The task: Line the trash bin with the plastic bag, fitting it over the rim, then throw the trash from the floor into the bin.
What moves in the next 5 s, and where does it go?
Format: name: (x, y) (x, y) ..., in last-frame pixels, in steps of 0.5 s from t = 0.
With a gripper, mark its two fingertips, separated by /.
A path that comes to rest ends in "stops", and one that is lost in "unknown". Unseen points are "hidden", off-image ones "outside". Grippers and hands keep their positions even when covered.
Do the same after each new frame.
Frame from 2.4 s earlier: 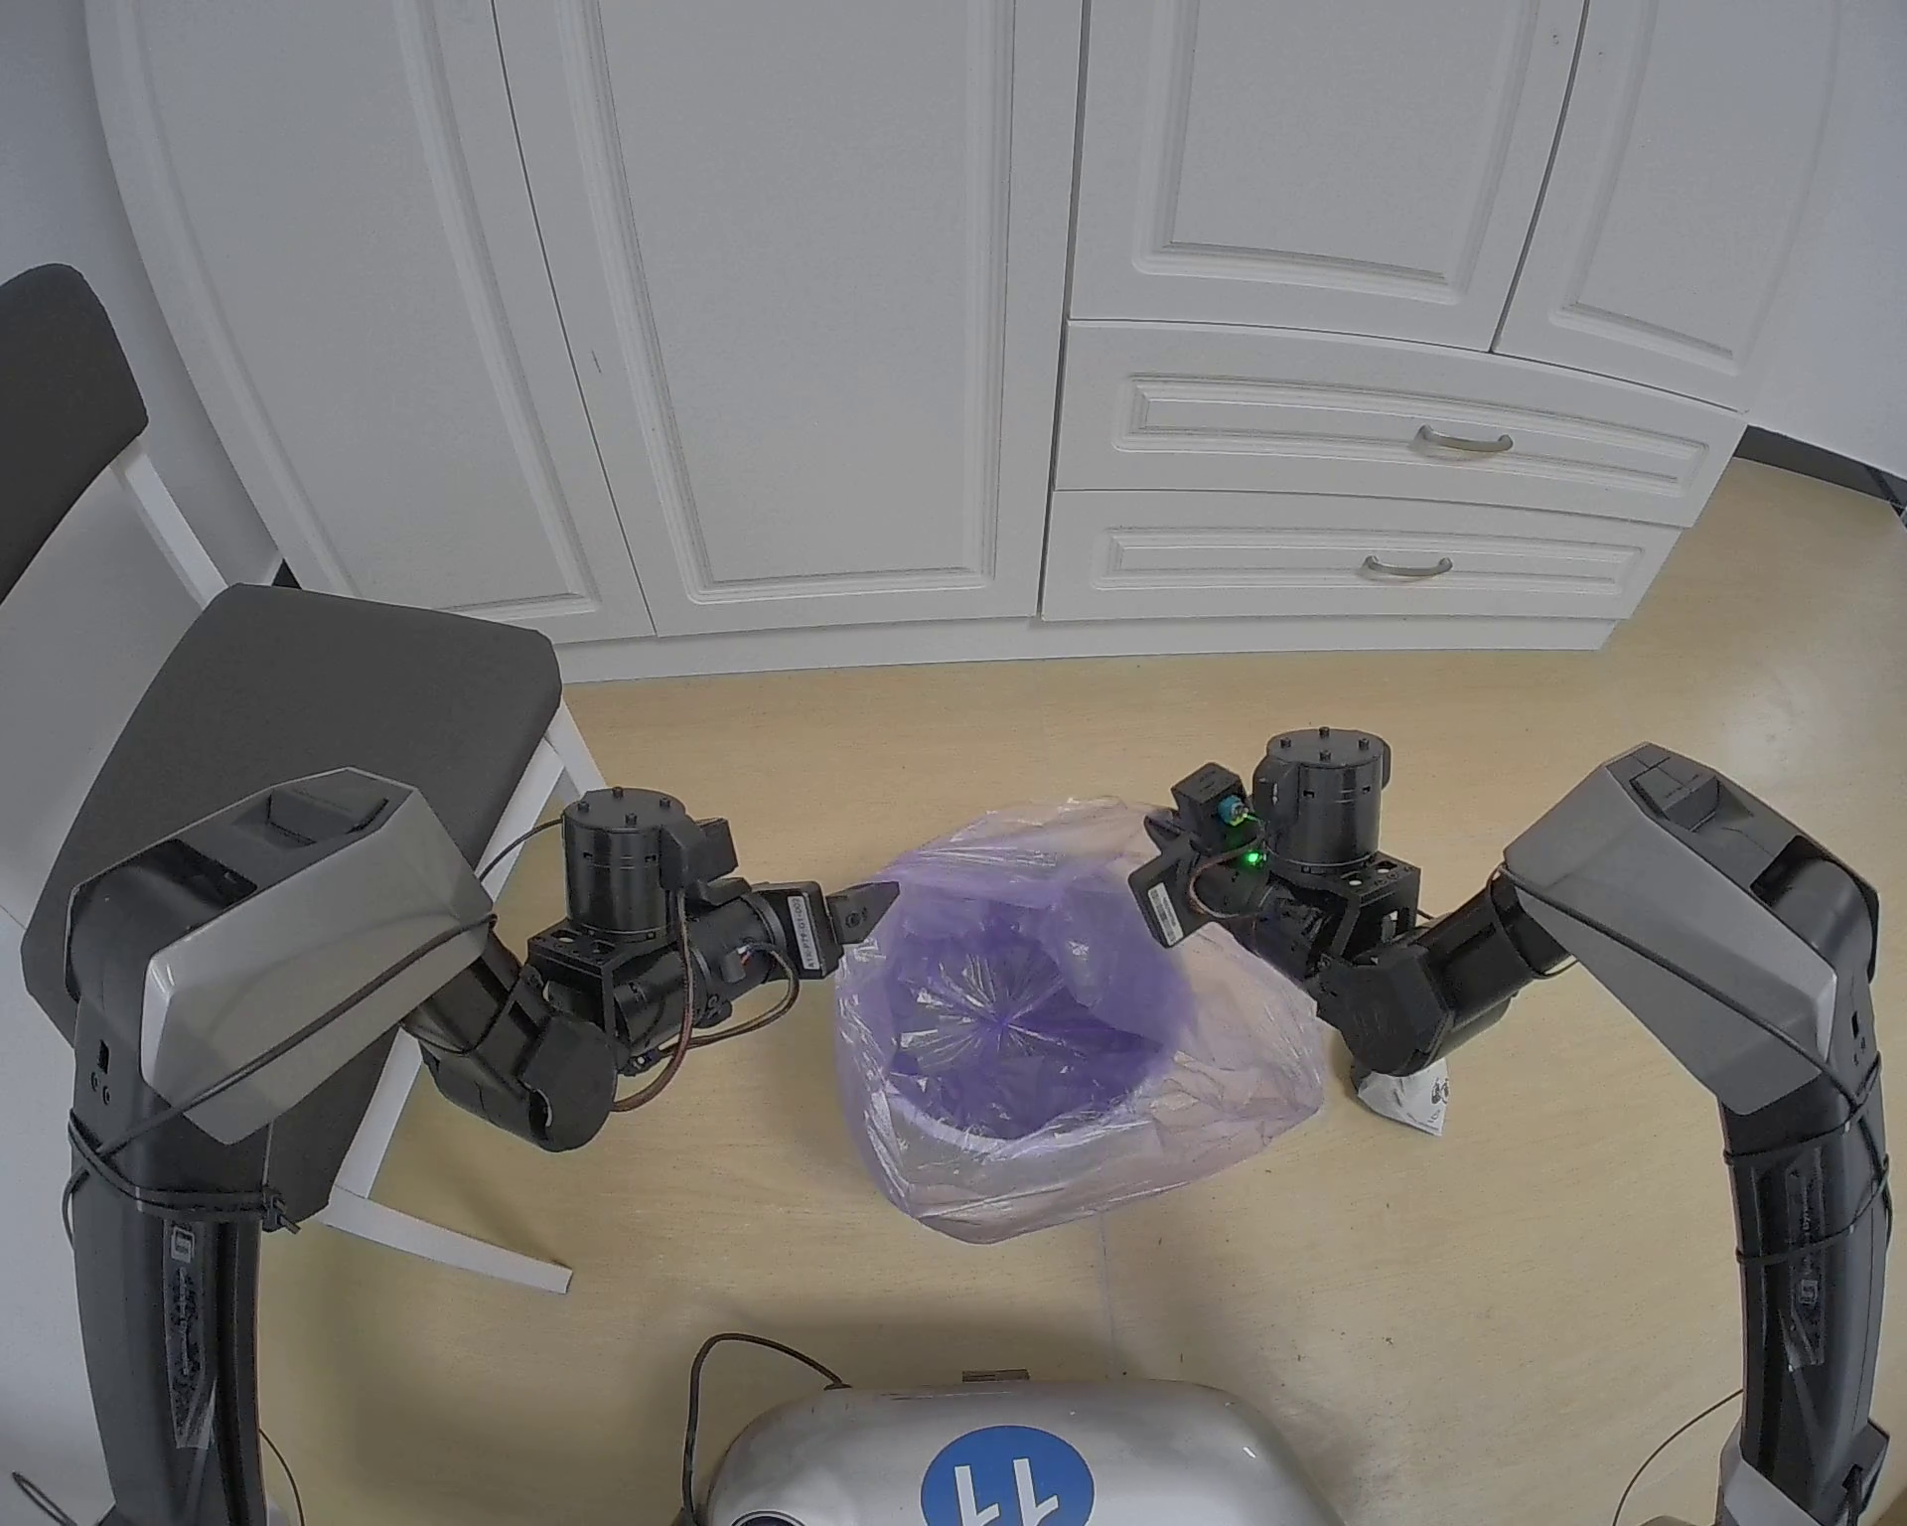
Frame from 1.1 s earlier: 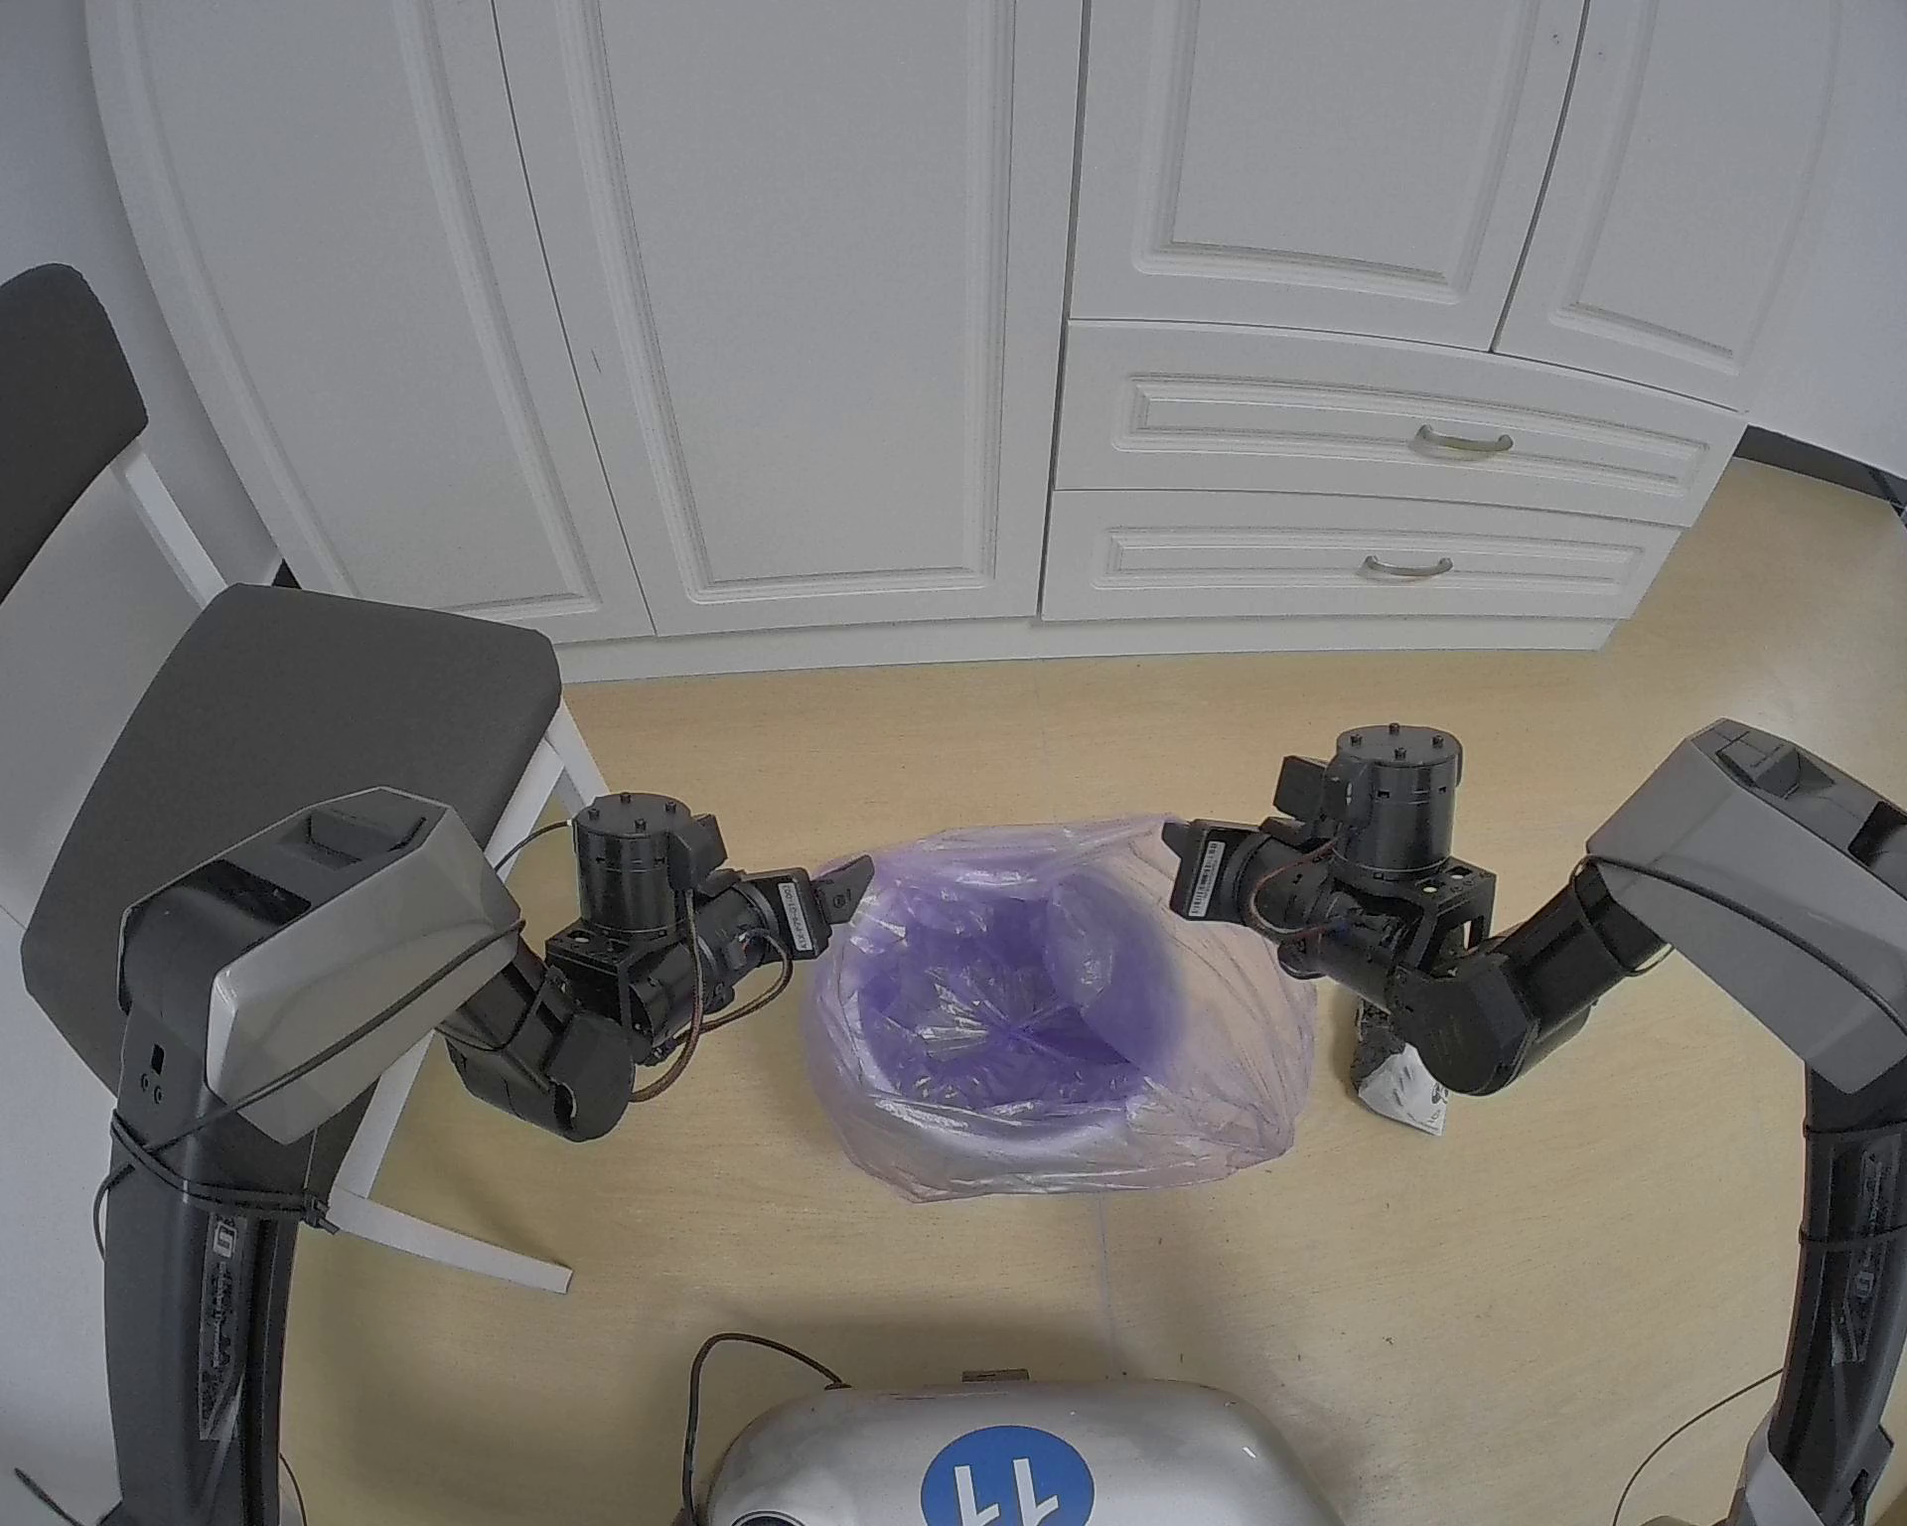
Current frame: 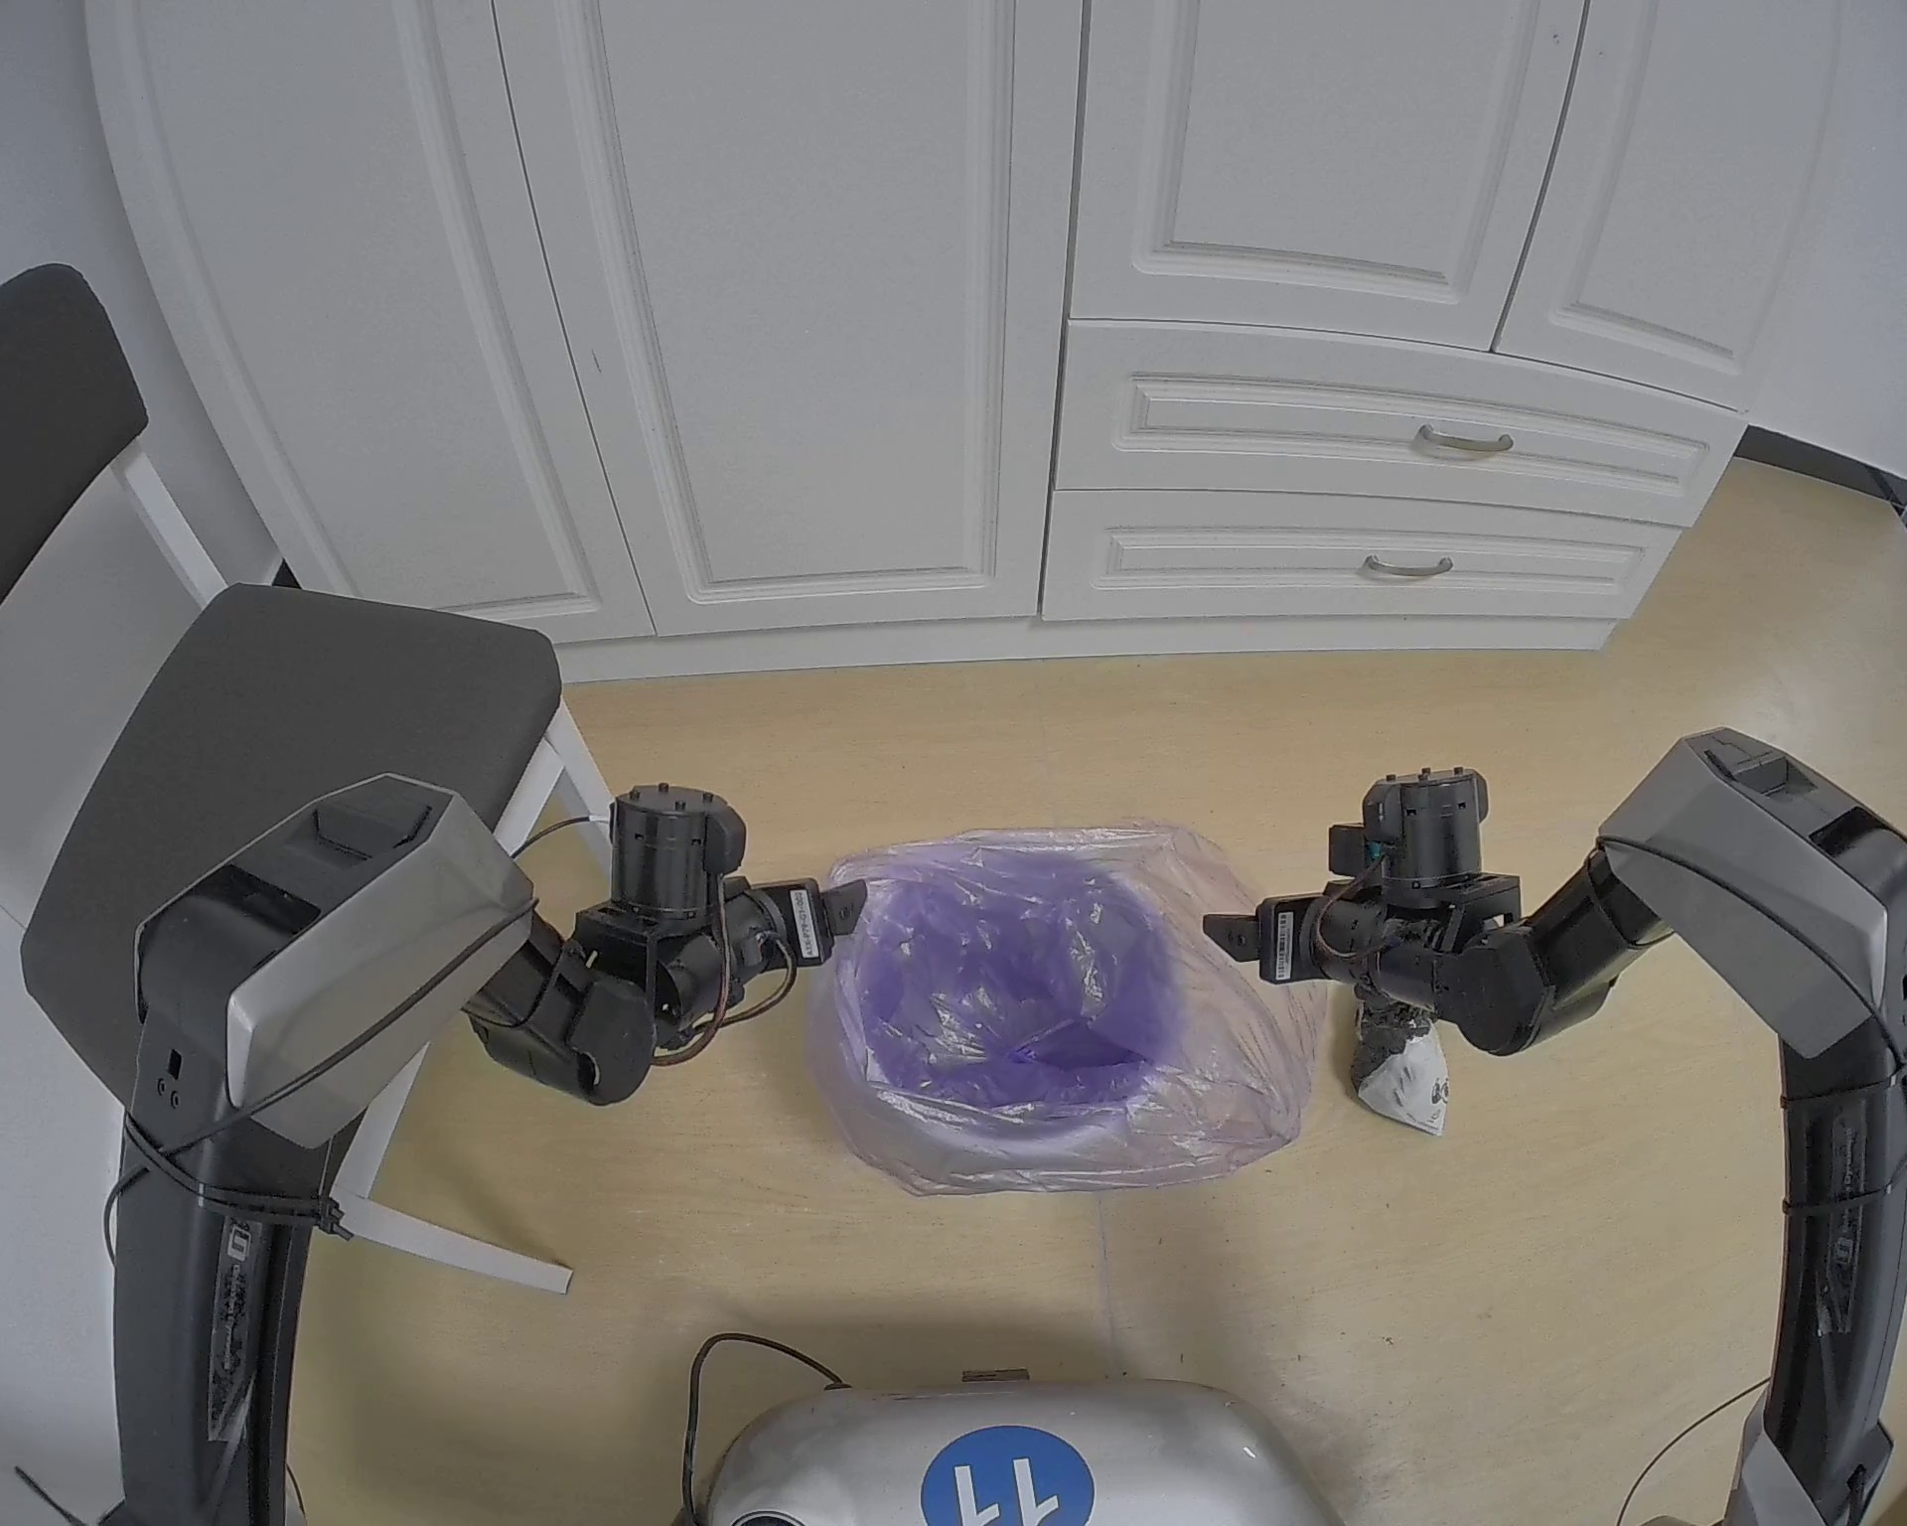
purple plastic bag: (1049, 1007) (1036, 984) (1022, 993) (1018, 1010) (1019, 1015) (1019, 1019) (1010, 1032) stops
robot's left gripper: (733, 910)/(855, 897) (693, 873)/(808, 839) (679, 924)/(792, 897) (667, 921)/(788, 899) (767, 957)/(904, 949) (741, 1060)/(881, 1084) (747, 1145)/(880, 1195) (743, 1160)/(873, 1208) (740, 1144)/(867, 1185) (719, 1119)/(849, 1160) (703, 1057)/(838, 1094)
robot's right gripper: (1212, 924)/(1325, 911) (1192, 848)/(1295, 871) (1178, 907)/(1280, 927) (1197, 908)/(1302, 924) (1192, 884)/(1310, 886) (1155, 954)/(1279, 932) (1114, 1034)/(1237, 1000) (1136, 1091)/(1253, 1043) (1141, 1115)/(1256, 1067) (1135, 1062)/(1252, 1017) (1157, 985)/(1277, 950)

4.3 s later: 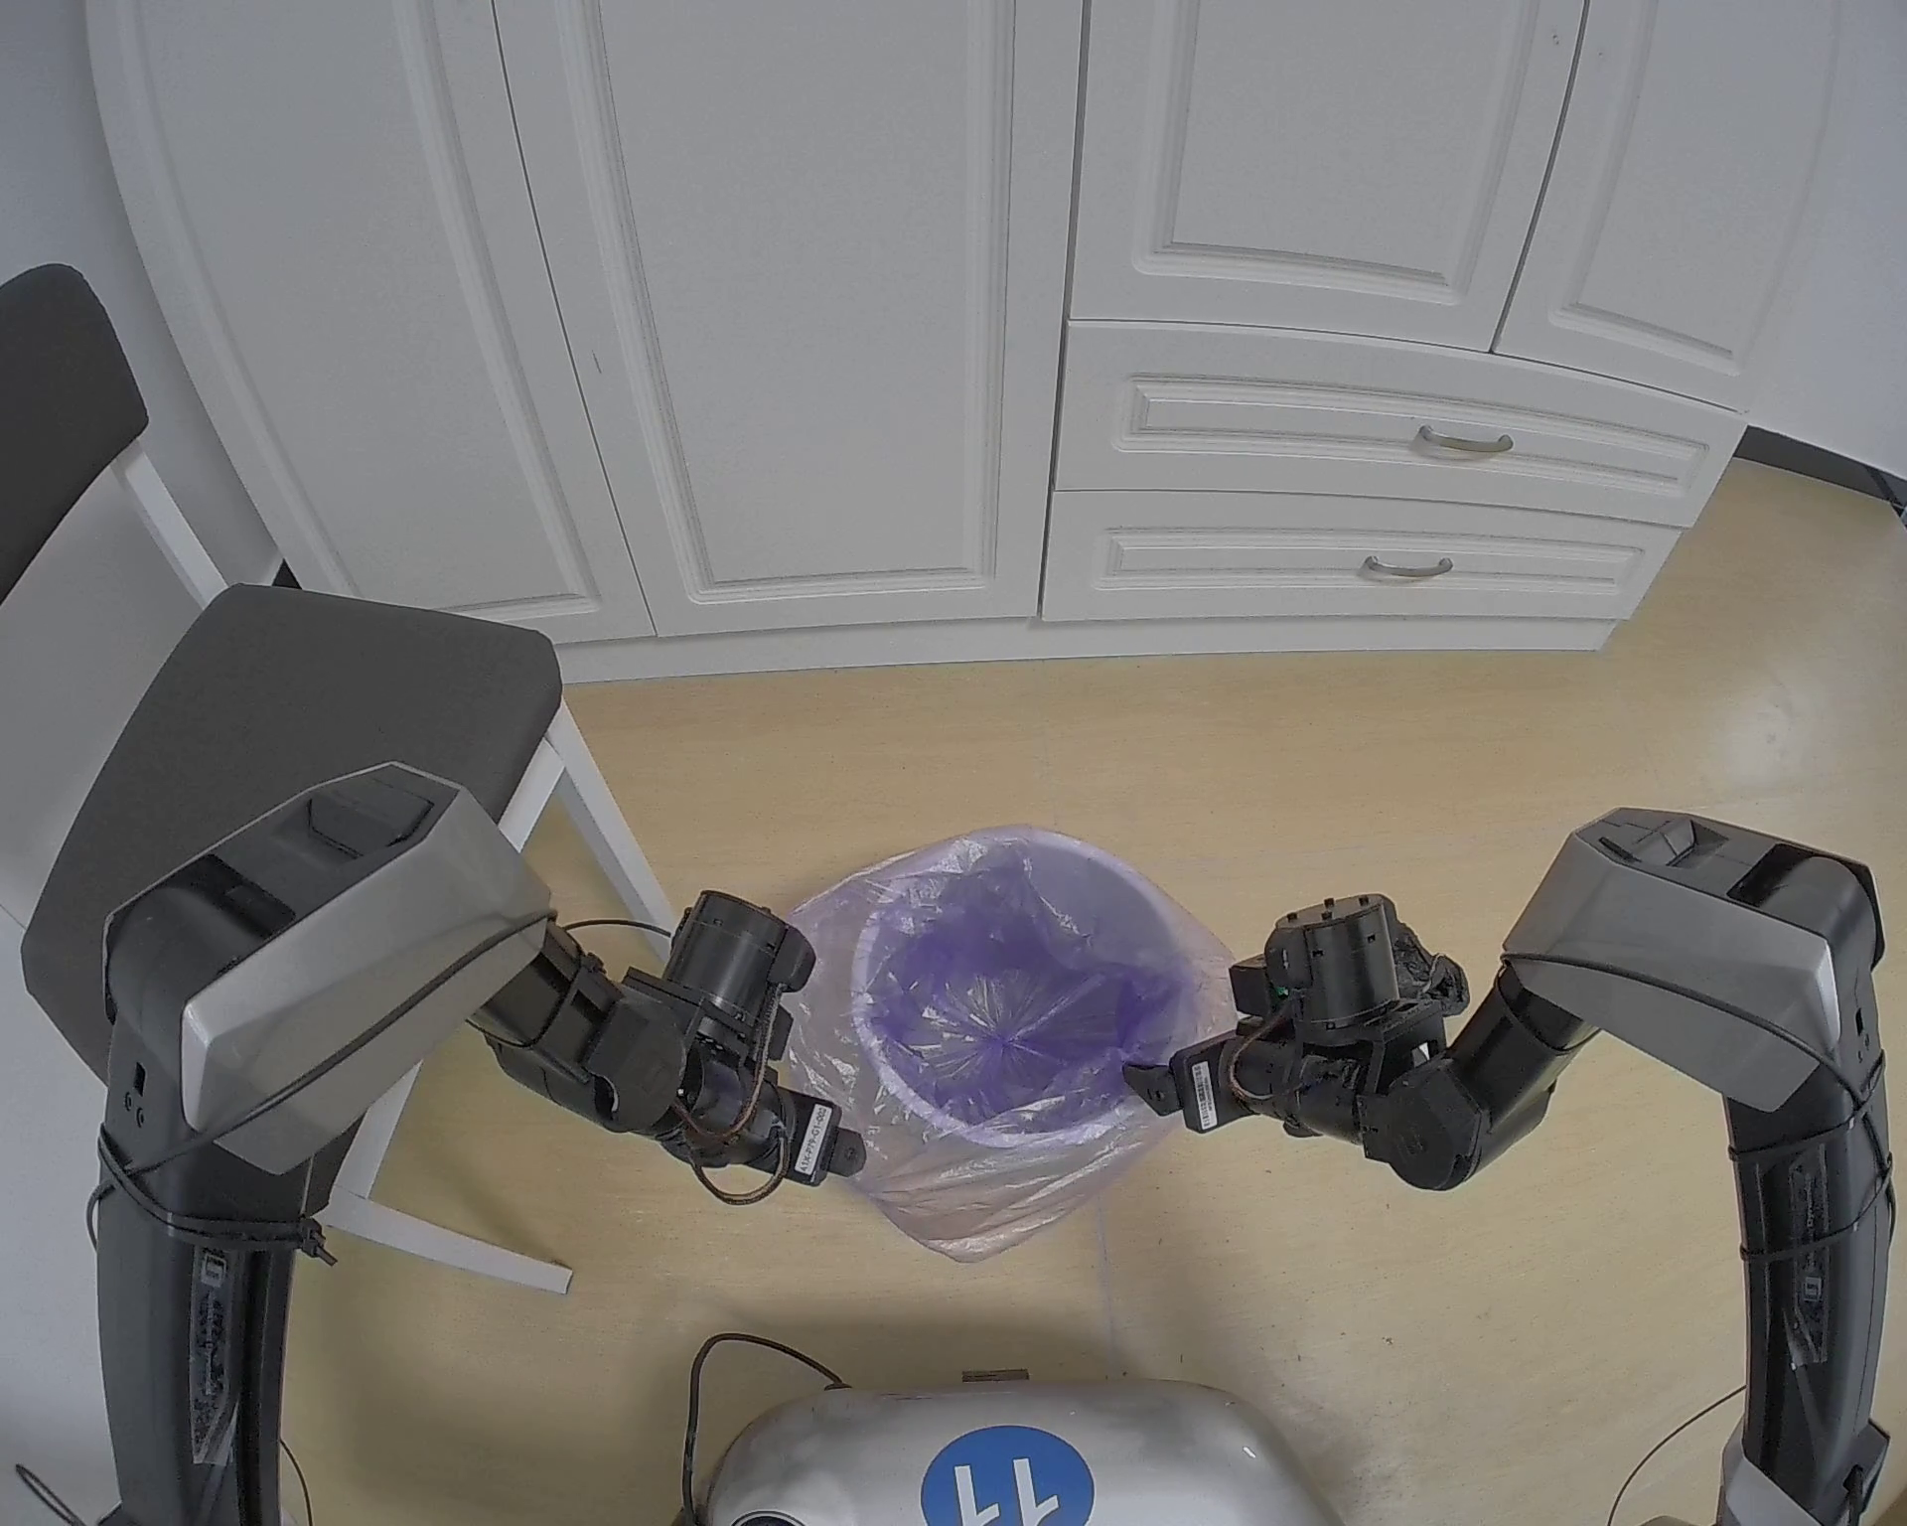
robot's left gripper: (726, 1129)/(854, 1169) (712, 1085)/(846, 1126) (697, 1029)/(832, 1062) (697, 1028)/(832, 1060) (698, 1019)/(833, 1048) (714, 984)/(849, 999) (712, 960)/(841, 953) (704, 971)/(829, 960) (706, 980)/(829, 966) (717, 1007)/(837, 996) (721, 1024)/(841, 1014)
robot's right gripper: (1134, 1071)/(1250, 1025) (1148, 1013)/(1268, 973) (1109, 981)/(1232, 960) (1100, 915)/(1224, 912) (1143, 816)/(1264, 830) (1106, 887)/(1229, 893) (1185, 952)/(1306, 930) (1202, 1005)/(1316, 980) (1204, 950)/(1319, 936) (1216, 960)/(1329, 946) (1198, 999)/(1307, 988)

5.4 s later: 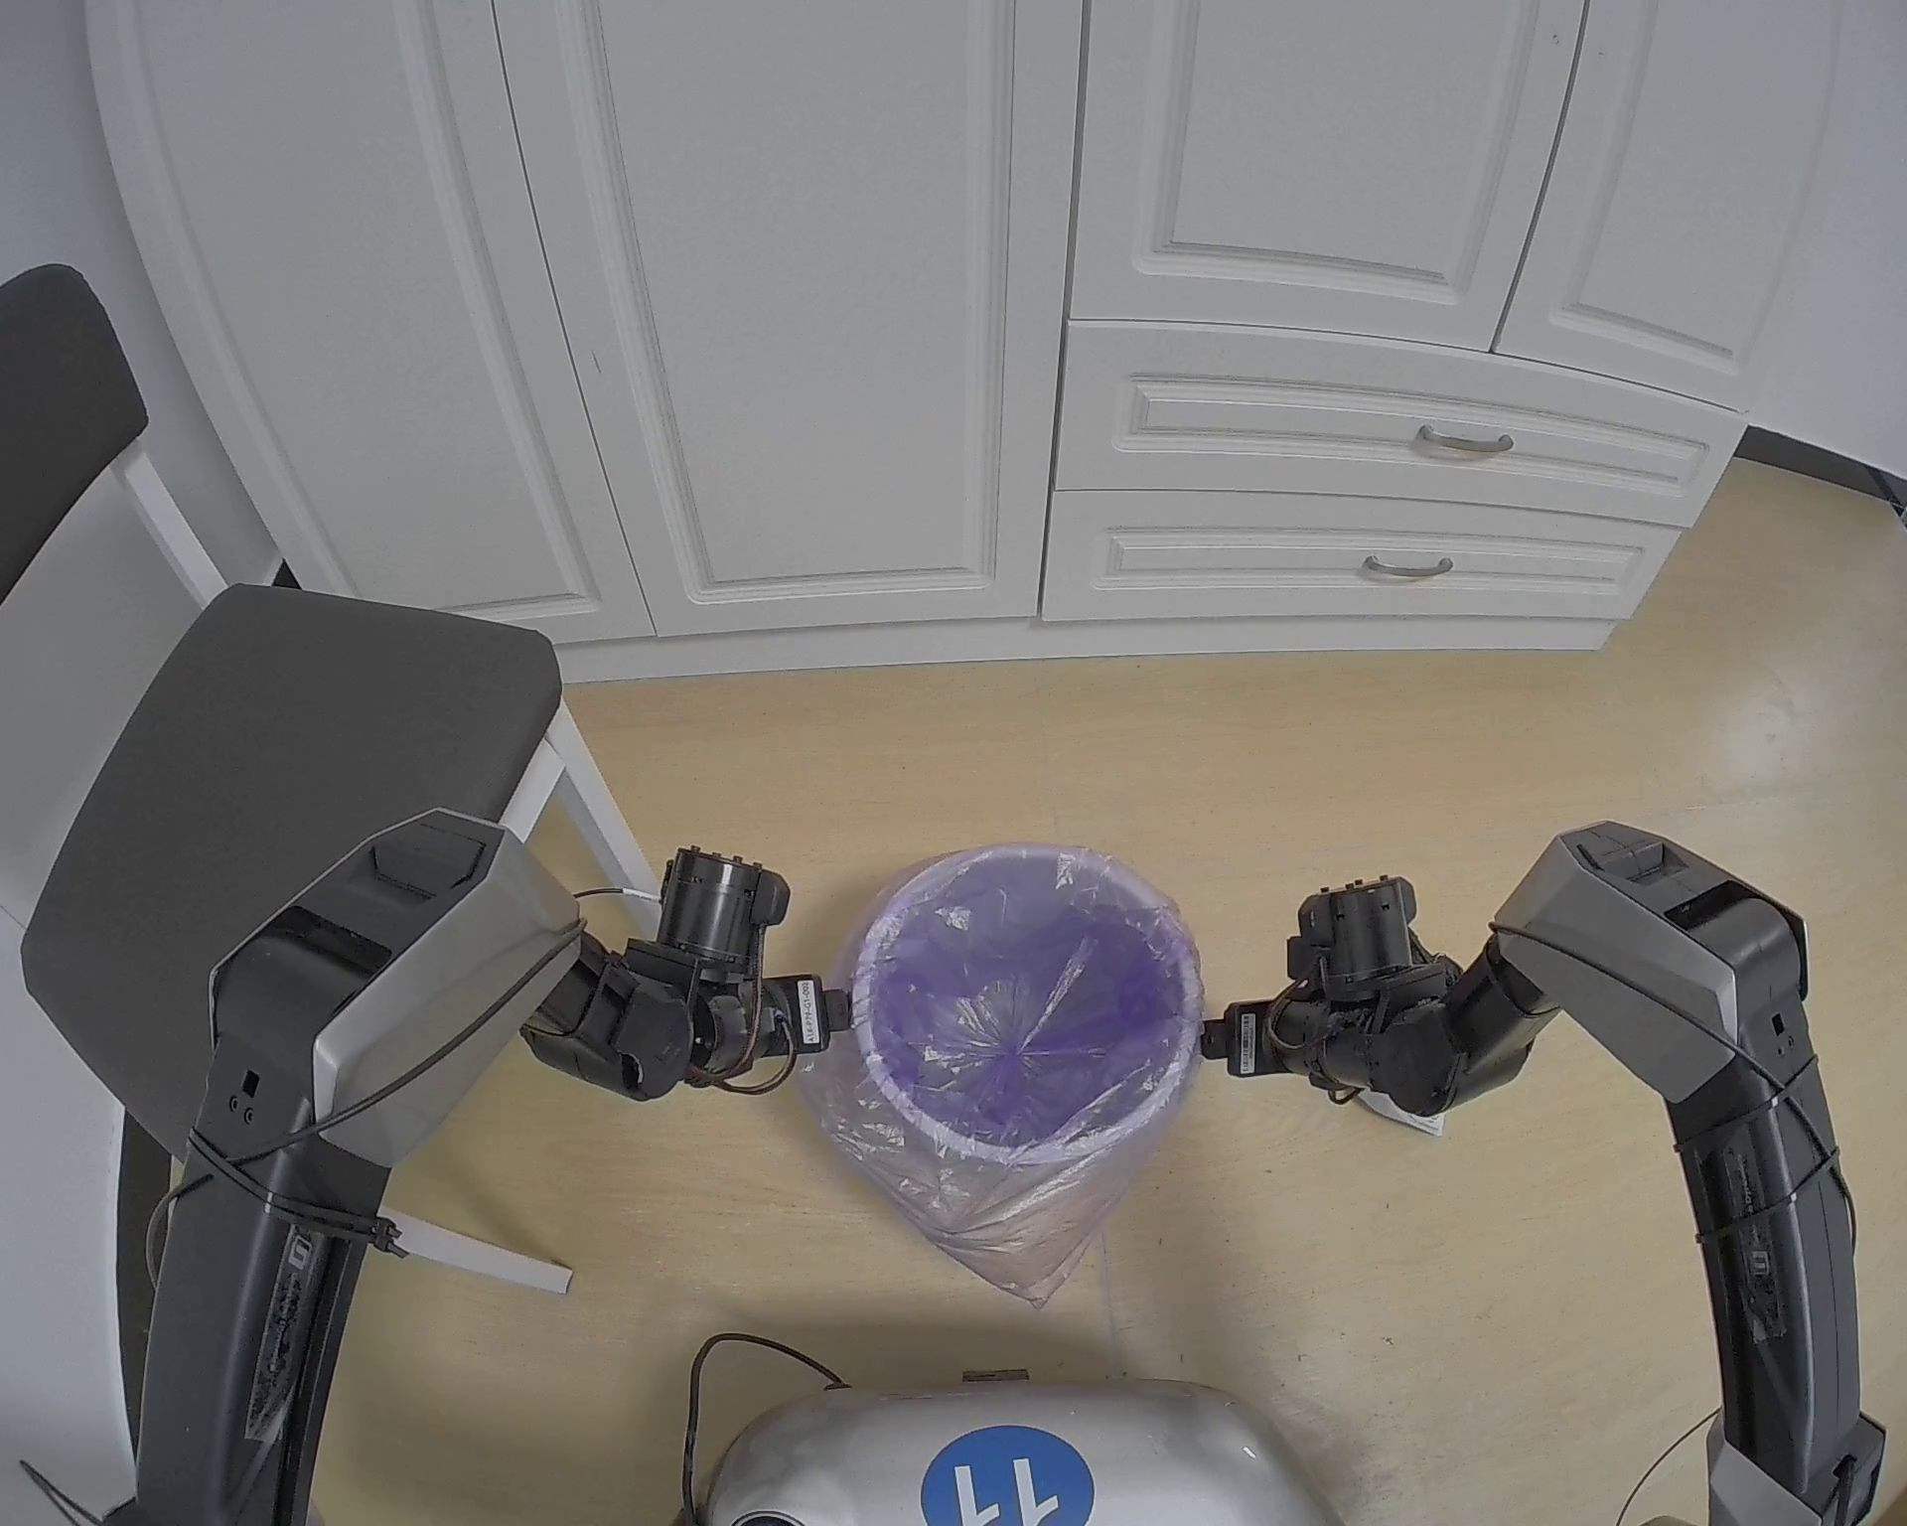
robot's left gripper: (722, 1026)/(841, 1016) (716, 1024)/(836, 1013) (709, 989)/(831, 973) (703, 967)/(828, 950) (698, 972)/(824, 958) (702, 1033)/(827, 1042) (732, 1016)/(853, 1020) (746, 1015)/(864, 1007) stops
robot's right gripper: (1193, 1032)/(1299, 1021) (1190, 1070)/(1298, 1058) (1209, 1022)/(1317, 1017) (1170, 904)/(1273, 926) (1159, 876)/(1259, 901) (1218, 937)/(1322, 945) (1226, 951)/(1330, 957) (1200, 1053)/(1306, 1032) (1158, 1079)/(1266, 1054) (1189, 1046)/(1298, 1026) (1193, 994)/(1300, 995)

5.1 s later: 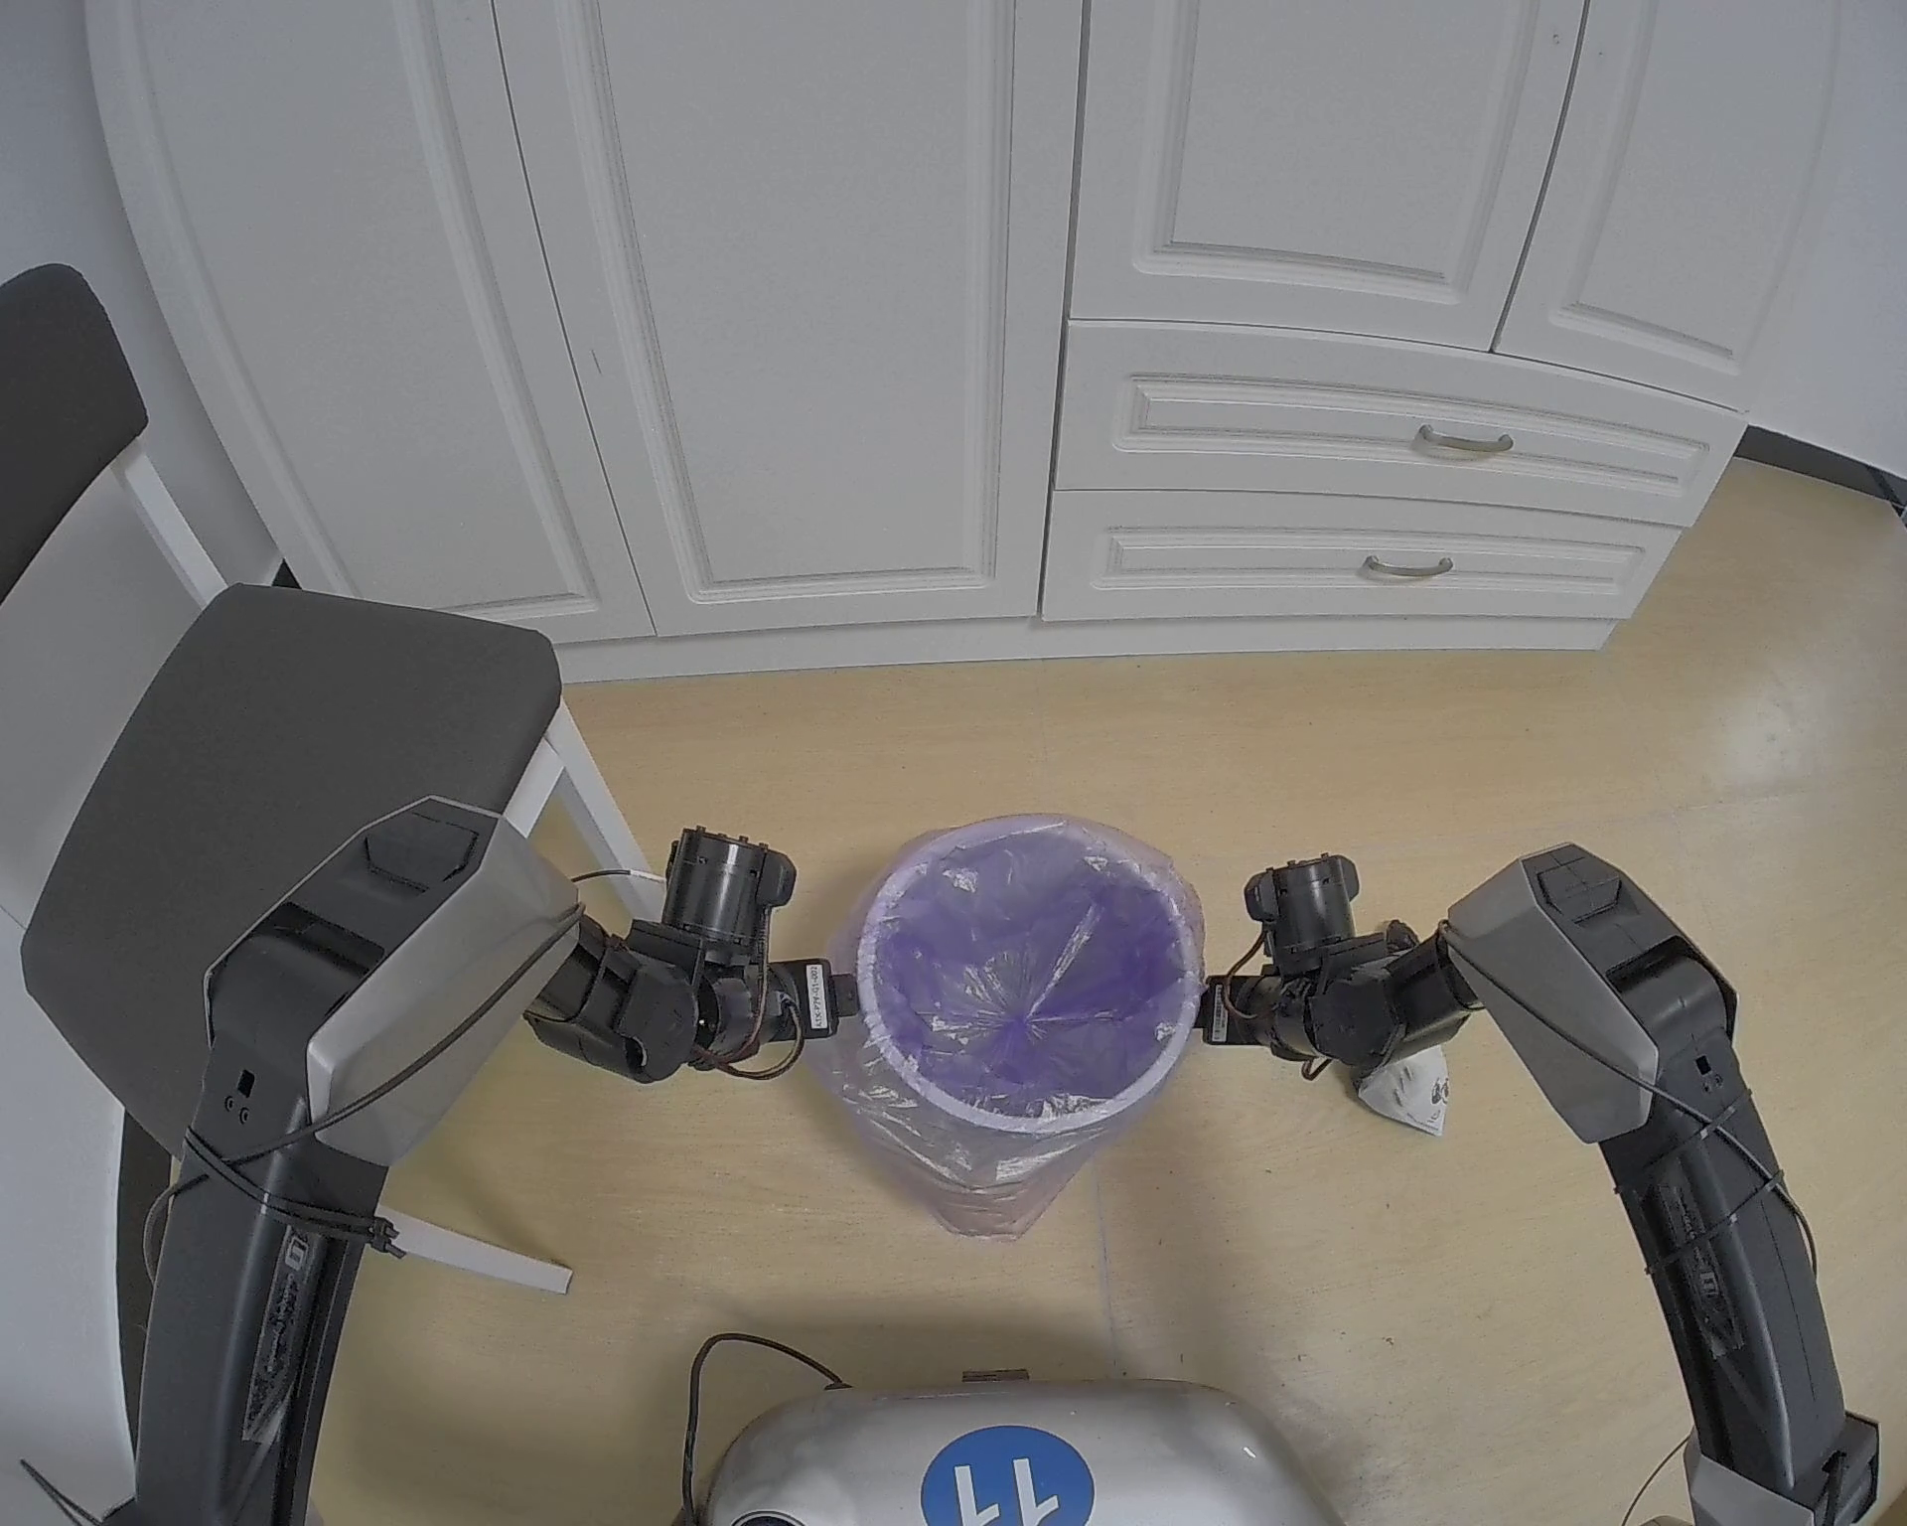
robot's left gripper: (732, 1011)/(852, 1002) (733, 1016)/(854, 1007) (730, 1018)/(851, 1009) (719, 1002)/(844, 995) (700, 988)/(827, 985) (698, 991)/(825, 989) (697, 993)/(824, 993) (697, 993)/(824, 993) (699, 994)/(826, 994) (707, 1004)/(835, 1006) (733, 1041)/(860, 1048)
robot's right gripper: (1188, 1007)/(1295, 1007) (1161, 1039)/(1267, 1044) (1197, 1028)/(1299, 1039) (1252, 961)/(1351, 977) (1212, 873)/(1307, 905) (1169, 868)/(1266, 894) (1164, 895)/(1261, 918) (1155, 934)/(1253, 951) (1166, 908)/(1262, 931) (1194, 950)/(1295, 968) (1178, 966)/(1282, 978)

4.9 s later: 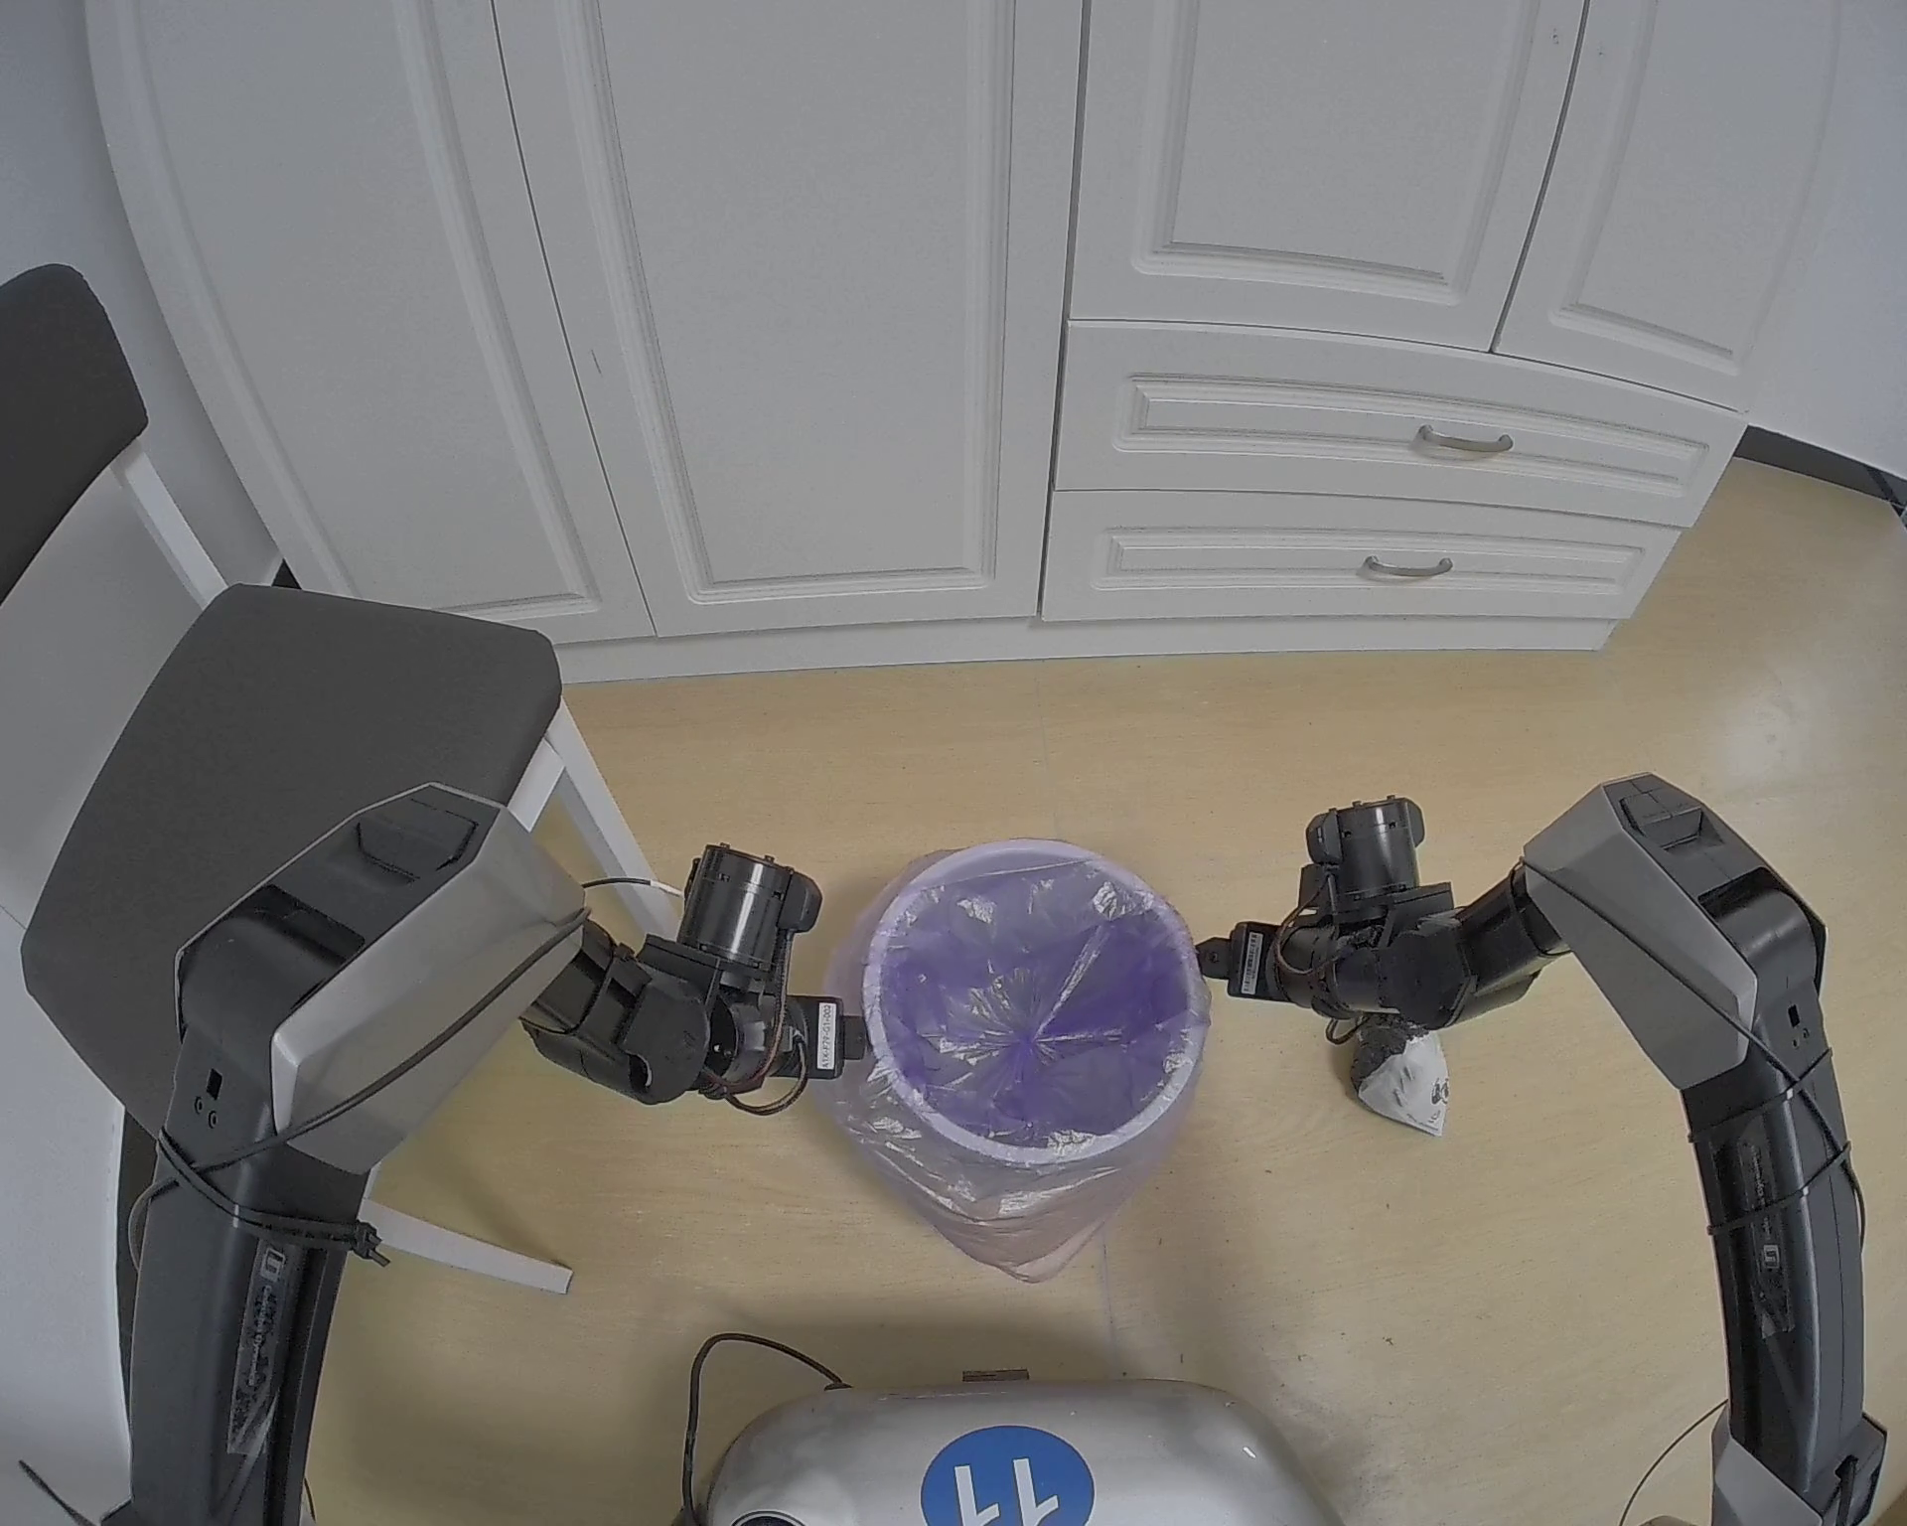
robot's left gripper: (734, 1039)/(861, 1045) (703, 1047)/(828, 1058) (676, 1010)/(805, 1025) (699, 979)/(839, 1000) (715, 935)/(864, 961) (628, 643)/(808, 656) (313, 436)/(503, 441) (215, 367)/(381, 364) (182, 376)/(343, 374) (201, 421)/(370, 438) (237, 445)/(408, 471)
robot's right gripper: (1182, 964)/(1286, 976) (1185, 925)/(1287, 947) (1205, 897)/(1308, 920) (1246, 919)/(1352, 915) (1312, 905)/(1420, 866) (1408, 884)/(1520, 836) (1345, 798)/(1485, 766) (1373, 765)/(1512, 740) (1420, 830)/(1541, 814) (1412, 905)/(1514, 908) (1400, 961)/(1491, 987)

